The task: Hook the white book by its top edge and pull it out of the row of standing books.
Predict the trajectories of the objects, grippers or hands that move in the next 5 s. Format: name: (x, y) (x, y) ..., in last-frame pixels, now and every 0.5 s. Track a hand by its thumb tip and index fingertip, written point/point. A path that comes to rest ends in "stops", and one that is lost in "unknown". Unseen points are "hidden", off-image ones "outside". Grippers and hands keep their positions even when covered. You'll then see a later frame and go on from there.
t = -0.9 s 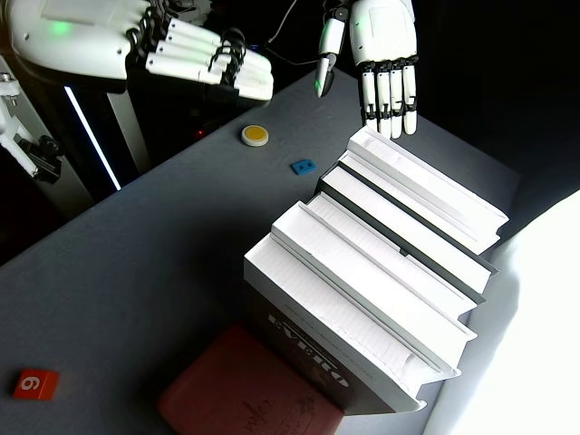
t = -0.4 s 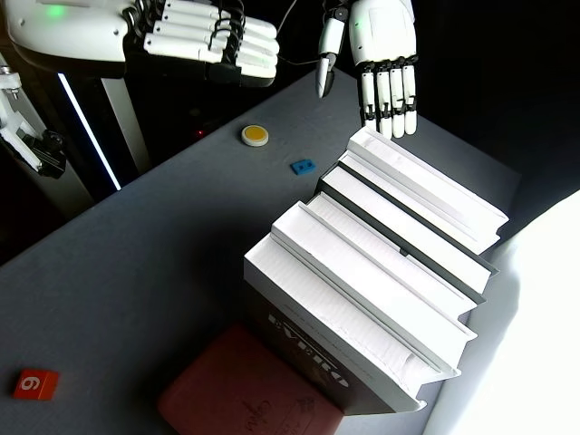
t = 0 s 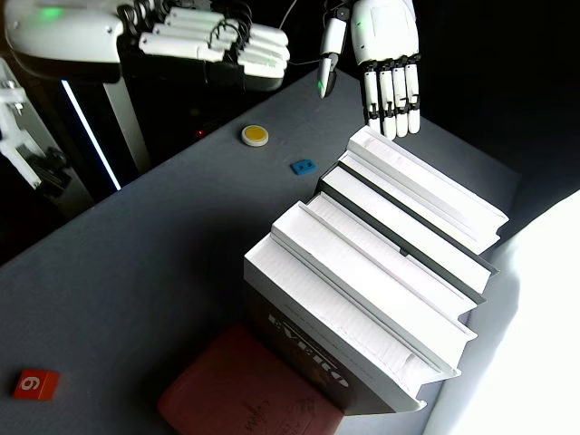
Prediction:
white hardcover book: (352, 313) (352, 313) (352, 313) (352, 313) (353, 315) (356, 320) (352, 314) (349, 308) (334, 290) (309, 262) (285, 242)
left white robot hand: (188, 45)/(286, 39) (201, 91)/(305, 78) (194, 143)/(302, 150) (188, 186)/(299, 208) (199, 183)/(304, 198) (203, 188)/(309, 206) (198, 189)/(305, 208) (194, 190)/(301, 211) (175, 174)/(279, 193) (142, 154)/(239, 169) (120, 144)/(211, 157)

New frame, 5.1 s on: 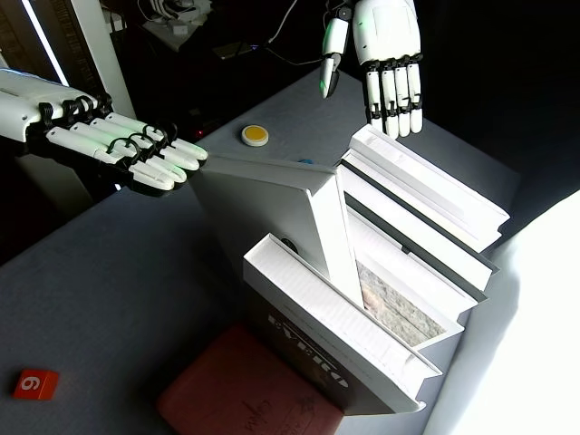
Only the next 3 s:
white hardcover book: (281, 238) (267, 239) (258, 245) (252, 246) (241, 251) (237, 255) (237, 255)
left white robot hand: (116, 143)/(206, 155) (118, 174)/(187, 193) (122, 188)/(181, 208) (113, 176)/(177, 203) (101, 160)/(169, 185) (104, 120)/(185, 141) (125, 113)/(214, 130)

